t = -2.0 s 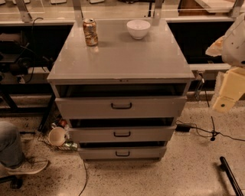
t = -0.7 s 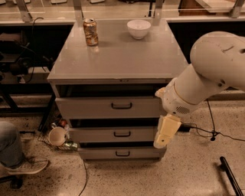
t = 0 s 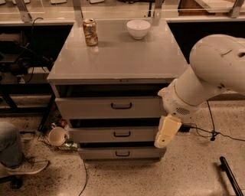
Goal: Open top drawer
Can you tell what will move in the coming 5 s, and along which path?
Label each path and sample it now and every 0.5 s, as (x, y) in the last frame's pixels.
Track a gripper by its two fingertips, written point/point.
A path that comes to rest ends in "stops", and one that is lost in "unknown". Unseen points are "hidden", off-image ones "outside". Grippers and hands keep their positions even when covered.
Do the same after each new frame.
grey top drawer: (121, 101) (121, 101) (121, 101) (121, 101) (121, 101) (121, 101) (121, 101) (121, 102) (121, 104) (121, 106) (121, 108)
robot gripper: (158, 146)/(158, 94) (161, 138)/(162, 92) (163, 130)/(164, 88) (163, 131)/(164, 89) (162, 131)/(162, 90) (159, 127)/(156, 88) (155, 124)/(151, 87) (156, 121)/(155, 96) (157, 114)/(157, 107) (158, 117)/(158, 110) (158, 120)/(158, 112)

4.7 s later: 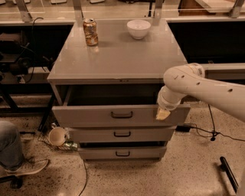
grey top drawer: (121, 106) (121, 108) (121, 110) (121, 112) (121, 114) stops
robot gripper: (158, 118)/(158, 111) (158, 121)/(158, 113) (159, 124)/(159, 116) (160, 128)/(159, 120) (161, 132)/(160, 124) (161, 131)/(160, 123) (161, 133)/(160, 124) (161, 135)/(161, 126) (161, 134)/(160, 126) (161, 137)/(160, 123) (163, 143)/(161, 115)

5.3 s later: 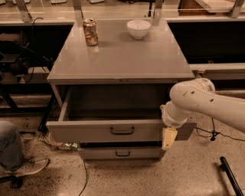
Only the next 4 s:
grey top drawer: (121, 115) (121, 115) (122, 117) (122, 124) stops
robot gripper: (165, 149)/(161, 108) (165, 148)/(160, 113) (163, 144)/(161, 124) (167, 151)/(166, 138) (168, 150)/(167, 140) (169, 151)/(167, 141) (169, 152)/(168, 142) (178, 161)/(174, 125) (192, 160)/(185, 109)

